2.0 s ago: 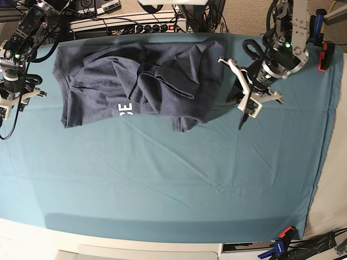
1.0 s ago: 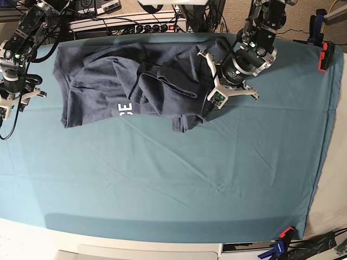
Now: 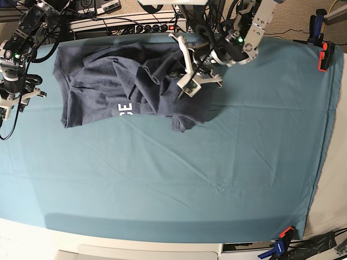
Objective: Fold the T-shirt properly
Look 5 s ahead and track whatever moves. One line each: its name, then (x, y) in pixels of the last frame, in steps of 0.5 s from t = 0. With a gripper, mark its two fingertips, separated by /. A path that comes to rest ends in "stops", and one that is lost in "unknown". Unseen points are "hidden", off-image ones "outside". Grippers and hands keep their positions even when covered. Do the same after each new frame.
robot's left gripper: (172, 75)/(171, 75) (161, 61)/(160, 61) (152, 48)/(152, 48) (167, 82)/(167, 82) (182, 110)/(182, 110) (183, 111)/(182, 110) (185, 109)/(182, 106) stops
robot's right gripper: (24, 104)/(16, 102) (24, 104)/(16, 102) (24, 104)/(16, 102) (26, 106)/(18, 103) (26, 106)/(18, 103) (36, 102)/(24, 100) (54, 98)/(39, 94) (72, 104)/(60, 101) (61, 97)/(51, 92) (60, 96)/(53, 89) (77, 96)/(68, 92)

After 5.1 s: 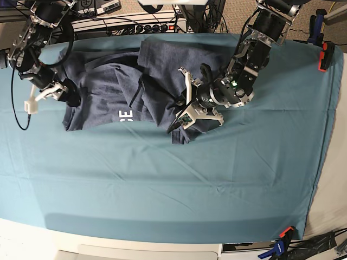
dark blue T-shirt: (143, 86) (144, 86) (145, 86) (145, 86) (145, 86) (146, 85) (147, 85) (155, 84) (168, 83) (177, 83) (178, 83)
robot's left gripper: (185, 108)/(181, 104) (185, 108)/(181, 104) (185, 108)/(181, 104) (185, 108)/(181, 104) (185, 108)/(182, 104) (190, 114)/(186, 110) (245, 124)/(241, 120) (281, 117)/(277, 114) (283, 112)/(279, 110) stops
robot's right gripper: (81, 98)/(72, 94) (87, 95)/(78, 92) (90, 91)/(81, 90) (85, 90)/(85, 90) (86, 90)/(85, 90) (86, 90)/(85, 90) (88, 95)/(87, 95) (106, 87)/(106, 87) (144, 86)/(143, 87) (180, 93)/(179, 94) (192, 96)/(191, 97)

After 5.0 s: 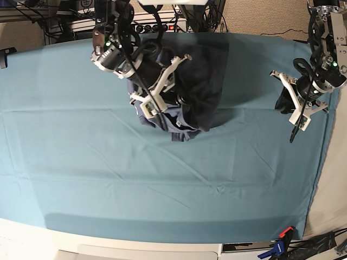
robot's left gripper: (283, 112)/(279, 110) (283, 112)/(279, 110) (282, 112)/(278, 110) (267, 103)/(263, 100) (223, 91)/(223, 91) (151, 65)/(151, 65) (131, 74)/(130, 74) (144, 75)/(143, 75) (145, 75)/(145, 75) (154, 79)/(154, 79) (162, 81)/(162, 81)
robot's right gripper: (191, 96)/(190, 97) (202, 91)/(193, 99) (215, 83)/(201, 100) (137, 100)/(122, 106) (74, 93)/(60, 93) (69, 91)/(54, 91) stops

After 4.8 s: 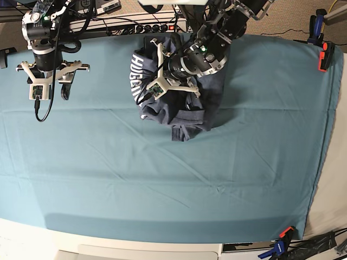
robot's left gripper: (162, 81)/(162, 81) (160, 81)/(156, 75) (166, 92)/(160, 84) (196, 112)/(188, 106) (229, 93)/(229, 92) (246, 58)/(246, 58) (228, 50)/(228, 50) (205, 40)/(204, 40) (198, 54)/(198, 53) (207, 57)/(206, 56) (209, 42)/(208, 41)
robot's right gripper: (69, 92)/(54, 91) (76, 93)/(61, 93) (115, 100)/(99, 105) (123, 126)/(108, 130) (123, 147)/(109, 149) (147, 151)/(134, 156) (139, 152)/(139, 153) (140, 141)/(140, 142) (149, 135)/(149, 136) (145, 125)/(145, 125) (138, 126)/(138, 126)

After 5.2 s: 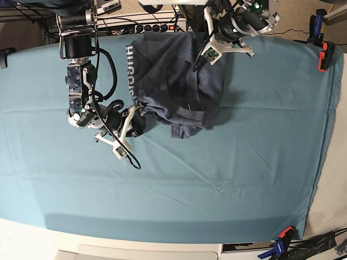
dark blue T-shirt: (177, 80) (177, 80) (176, 84) (176, 89) (176, 91) (177, 90) (180, 88) (181, 86) (182, 86) (183, 86) (185, 86)
robot's left gripper: (206, 45)/(205, 45) (211, 46)/(210, 46) (212, 57)/(211, 57) (213, 77)/(213, 77) (217, 79)/(217, 78) (229, 104)/(229, 103) (260, 110)/(260, 109) (250, 78)/(250, 78) (222, 78)/(221, 78) (212, 77)/(211, 77) (214, 103)/(213, 102)
robot's right gripper: (138, 126)/(137, 126) (138, 126)/(138, 126) (138, 126)/(138, 126) (139, 125)/(139, 125) (141, 124)/(141, 124) (143, 123)/(142, 123) (144, 120)/(143, 121) (144, 121)/(144, 121) (144, 121)/(144, 122) (144, 119)/(144, 119) (150, 100)/(150, 100)

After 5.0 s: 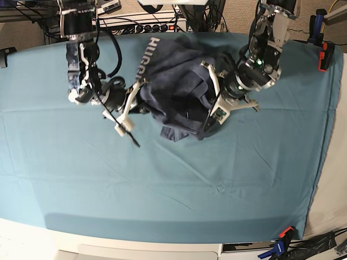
dark blue T-shirt: (185, 86) (192, 83) (198, 81) stops
robot's left gripper: (214, 103)/(213, 102) (218, 119)/(217, 118) (232, 139)/(232, 138) (271, 98)/(270, 98) (231, 95)/(230, 94) (222, 114)/(222, 113) (247, 130)/(246, 130) (258, 129)/(255, 126) (258, 120)/(254, 118) stops
robot's right gripper: (150, 100)/(150, 100) (160, 74)/(160, 75) (163, 70)/(163, 70) (163, 71)/(163, 71) (164, 69)/(163, 69) (166, 59)/(166, 59) (161, 71)/(160, 71) (155, 85)/(140, 96) (205, 73)/(192, 86) (202, 71)/(187, 87) (186, 86)/(168, 98)

